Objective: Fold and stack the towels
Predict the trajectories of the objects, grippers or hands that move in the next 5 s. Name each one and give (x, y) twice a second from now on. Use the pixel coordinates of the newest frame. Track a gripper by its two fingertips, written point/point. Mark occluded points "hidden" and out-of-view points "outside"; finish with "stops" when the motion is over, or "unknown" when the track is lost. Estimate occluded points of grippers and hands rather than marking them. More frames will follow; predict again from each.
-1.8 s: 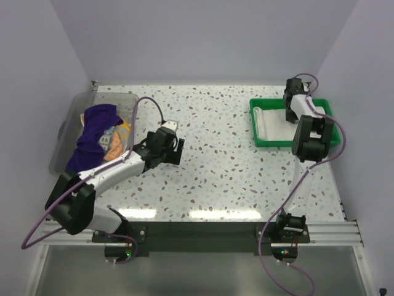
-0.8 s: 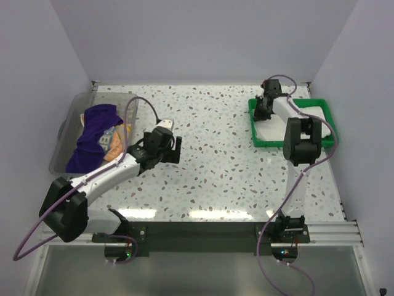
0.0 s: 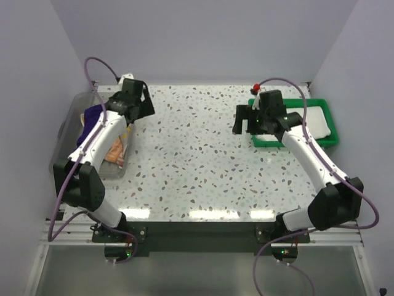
purple towel: (94, 137) (94, 136) (94, 136) (100, 119) (134, 115) (201, 141) (203, 177) (205, 171) (207, 163) (207, 156) (207, 156)
robot's left gripper: (127, 117)/(148, 111) (77, 134)/(92, 119) (89, 138)/(91, 136) (80, 118)/(81, 118) (132, 57)/(132, 57) (176, 134)/(182, 134) (166, 159)/(181, 160) (180, 152)/(190, 154) (179, 126)/(197, 129) (169, 165)/(187, 166) (171, 170)/(187, 170)
robot's right gripper: (234, 130)/(254, 130) (227, 140)/(246, 137) (228, 143)/(247, 140) (229, 145)/(248, 142) (233, 138)/(253, 134) (237, 136)/(258, 132) (229, 163)/(240, 160) (235, 177)/(240, 176) (232, 171)/(243, 170) (238, 170)/(249, 170) (240, 177)/(247, 177)

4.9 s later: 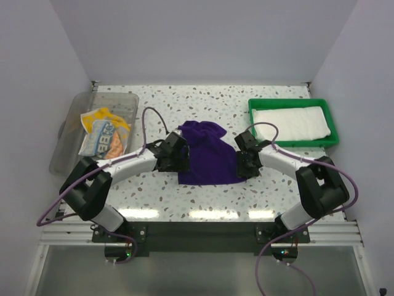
purple towel: (207, 156) (207, 156) (207, 156) (207, 156) (207, 153) (206, 135) (204, 117) (206, 104) (217, 125) (205, 142) (204, 149)
robot's left gripper: (170, 169)/(187, 169) (178, 174)/(188, 175) (180, 178)/(189, 178) (177, 180)/(188, 180) (179, 181)/(182, 181) (183, 181)/(183, 181) (178, 103)/(178, 103) (156, 74)/(156, 74) (146, 75)/(146, 75) (161, 78)/(161, 78) (167, 102)/(167, 102)
robot's right gripper: (240, 177)/(247, 177) (241, 177)/(243, 177) (241, 177)/(242, 177) (241, 177)/(242, 177) (241, 177)/(242, 177) (242, 177)/(243, 177) (239, 106)/(239, 106) (260, 82)/(261, 82) (285, 85)/(285, 85) (238, 80)/(239, 80) (229, 98)/(230, 98)

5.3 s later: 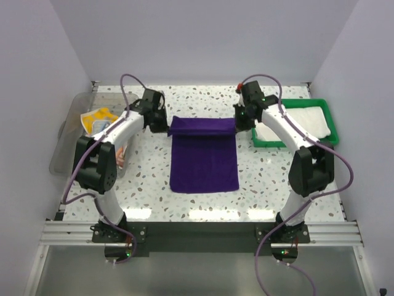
purple towel: (204, 155) (205, 160) (205, 162) (206, 167) (204, 169) (204, 170) (204, 170) (204, 170) (204, 168) stops
robot's left gripper: (168, 131)/(168, 131) (171, 163)/(171, 163) (168, 159)/(168, 159) (169, 190)/(169, 190) (167, 191)/(168, 191) (160, 177)/(173, 177) (179, 173)/(182, 174) (190, 157)/(192, 157) (196, 148)/(196, 148) (191, 134)/(194, 134) (181, 127)/(190, 127)
robot's right gripper: (236, 131)/(236, 131) (239, 163)/(240, 163) (240, 163)/(240, 163) (243, 190)/(243, 190) (241, 193)/(245, 194) (242, 183)/(250, 183) (230, 185)/(234, 184) (229, 193)/(233, 193) (229, 194)/(233, 193) (229, 193)/(233, 192) (219, 158)/(225, 157)

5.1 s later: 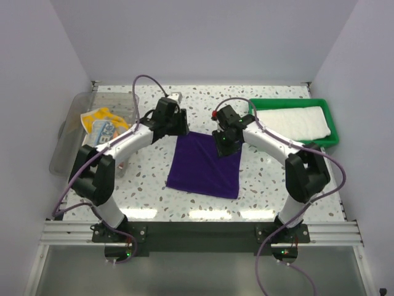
purple towel: (205, 165) (205, 165) (205, 164) (204, 163) (204, 163) (204, 163) (204, 163) (204, 162) (204, 155) (204, 152) (204, 158)
robot's left gripper: (179, 130)/(189, 130) (176, 167)/(182, 168) (173, 168)/(179, 168) (166, 128)/(181, 132) (175, 119)/(184, 128) (178, 124)/(184, 133) (180, 130)/(184, 136) (180, 133)/(182, 135) (181, 128)/(181, 128) (174, 125)/(174, 125) (172, 141)/(172, 141)
robot's right gripper: (219, 157)/(225, 156) (222, 151)/(228, 150) (228, 138)/(234, 137) (231, 133)/(239, 128) (233, 142)/(238, 137) (235, 141)/(236, 140) (235, 141)/(235, 141) (235, 141)/(235, 141) (235, 131)/(235, 131) (233, 129)/(233, 129) (235, 142)/(235, 142)

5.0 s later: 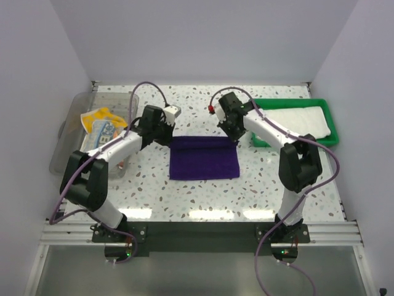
purple towel: (204, 158) (204, 163) (204, 164) (203, 164) (203, 165) (202, 165) (202, 165) (201, 166) (199, 166) (198, 166) (196, 163)
robot's left gripper: (172, 140)/(172, 140) (175, 156)/(175, 156) (174, 161)/(174, 161) (171, 158)/(171, 158) (169, 165)/(169, 165) (165, 167)/(173, 169) (165, 160)/(176, 161) (175, 177)/(178, 177) (166, 173)/(176, 174) (173, 151)/(177, 151) (168, 150)/(171, 150)
robot's right gripper: (235, 140)/(235, 140) (239, 153)/(239, 152) (238, 152)/(238, 152) (237, 155)/(237, 155) (235, 162)/(235, 162) (229, 172)/(236, 166) (225, 169)/(234, 165) (230, 177)/(236, 176) (233, 174)/(241, 173) (225, 149)/(226, 148) (229, 152)/(229, 152)

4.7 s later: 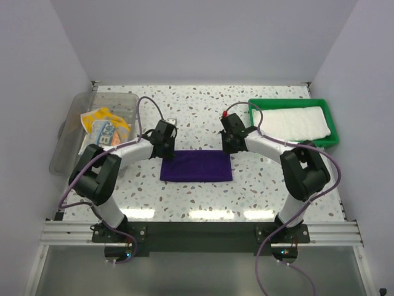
robot's left gripper: (170, 155)/(172, 155) (166, 148)/(175, 149) (163, 164)/(168, 164) (155, 168)/(167, 169) (190, 155)/(208, 167) (219, 172)/(228, 184) (219, 174)/(225, 183) (221, 175)/(221, 175) (220, 176)/(220, 176) (219, 176)/(219, 176) (215, 169)/(224, 177)
robot's right gripper: (225, 152)/(226, 152) (230, 151)/(232, 151) (222, 162)/(225, 161) (230, 173)/(236, 173) (253, 161)/(272, 168) (250, 169)/(269, 177) (248, 171)/(267, 179) (239, 166)/(254, 177) (220, 159)/(231, 170) (214, 161)/(220, 168) (218, 166)/(219, 167)

